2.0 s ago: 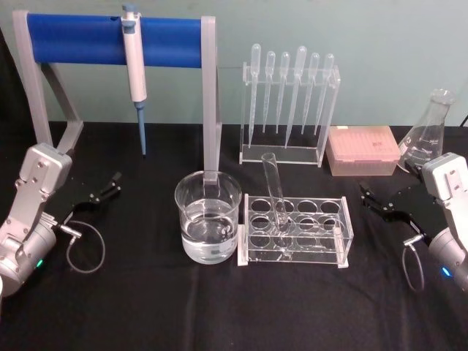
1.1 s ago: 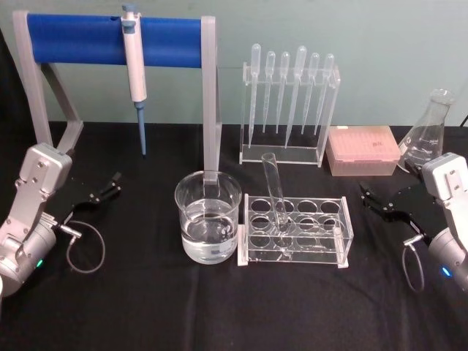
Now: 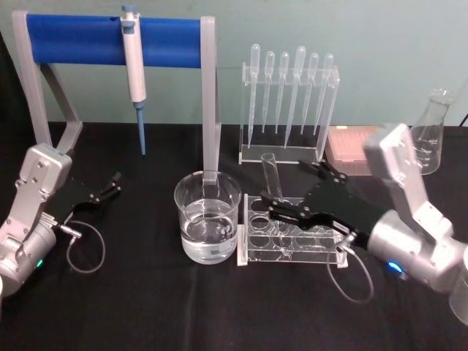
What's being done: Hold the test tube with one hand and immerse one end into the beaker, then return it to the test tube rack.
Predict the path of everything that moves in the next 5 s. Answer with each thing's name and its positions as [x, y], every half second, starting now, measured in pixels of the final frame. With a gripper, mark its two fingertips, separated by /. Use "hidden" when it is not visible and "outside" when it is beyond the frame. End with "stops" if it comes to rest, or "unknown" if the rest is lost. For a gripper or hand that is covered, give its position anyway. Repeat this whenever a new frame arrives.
glass test tube: [277, 205] [277, 205] [277, 205] [277, 205] [281, 189] [285, 169] stops
robot's right gripper: [263, 200]/[298, 167] [244, 199]/[275, 167] [248, 191]/[274, 164] [260, 183]/[271, 172] [269, 161]/[277, 153] [276, 140]/[285, 132] stops

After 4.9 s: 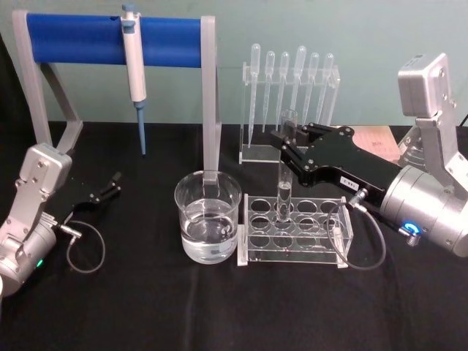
glass test tube: [286, 167] [286, 167] [286, 167] [286, 167] [286, 167] [276, 157] [244, 136] [218, 154] [205, 179] [208, 194] [208, 195]
robot's right gripper: [275, 140]/[284, 133] [275, 140]/[284, 133] [275, 140]/[284, 133] [275, 140]/[285, 133] [275, 140]/[284, 133] [275, 139]/[284, 131] [230, 106]/[240, 97] [188, 120]/[197, 111] [190, 157]/[200, 149] [195, 171]/[205, 164] [195, 171]/[204, 164]

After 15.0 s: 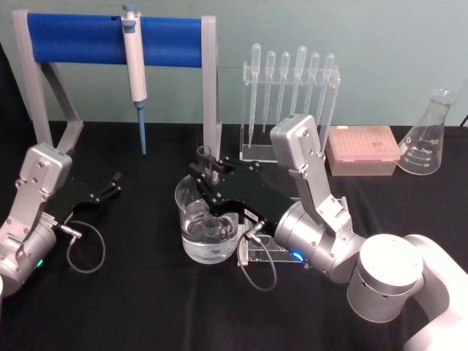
glass test tube: [208, 195] [208, 195] [208, 182] [236, 179] [265, 175] [293, 172] [290, 180] [285, 189] [282, 198] [280, 204] [280, 204]
robot's right gripper: [195, 171]/[204, 164] [195, 171]/[204, 164] [194, 154]/[203, 146] [211, 80]/[222, 72] [277, 103]/[288, 96] [283, 144]/[294, 137] [276, 147]/[287, 140] [274, 162]/[284, 156] [269, 171]/[279, 165] [265, 182]/[285, 169] [299, 208]/[339, 186]

